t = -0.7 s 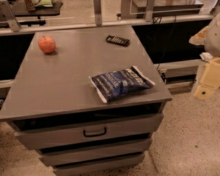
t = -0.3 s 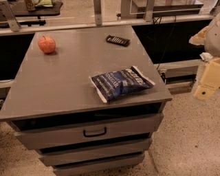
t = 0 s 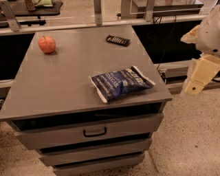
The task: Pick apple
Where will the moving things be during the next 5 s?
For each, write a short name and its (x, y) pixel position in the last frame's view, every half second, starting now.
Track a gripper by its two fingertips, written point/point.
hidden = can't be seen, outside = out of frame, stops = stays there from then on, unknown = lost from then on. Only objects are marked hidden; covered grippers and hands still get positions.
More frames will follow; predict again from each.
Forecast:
robot gripper: (186, 97)/(181, 40) (148, 78)/(147, 31) (124, 68)/(126, 25) (106, 62)/(111, 22) (88, 56)/(97, 22) (72, 52)/(85, 24) (60, 53)/(74, 26) (48, 53)/(63, 29) (40, 54)/(55, 31) (36, 54)/(49, 34) (37, 49)/(44, 38)

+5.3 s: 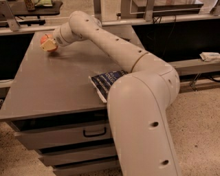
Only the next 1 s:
red apple: (49, 43) (57, 37) (66, 30)
robot gripper: (41, 47)/(47, 36) (48, 41)/(53, 29) (59, 35)/(63, 22)

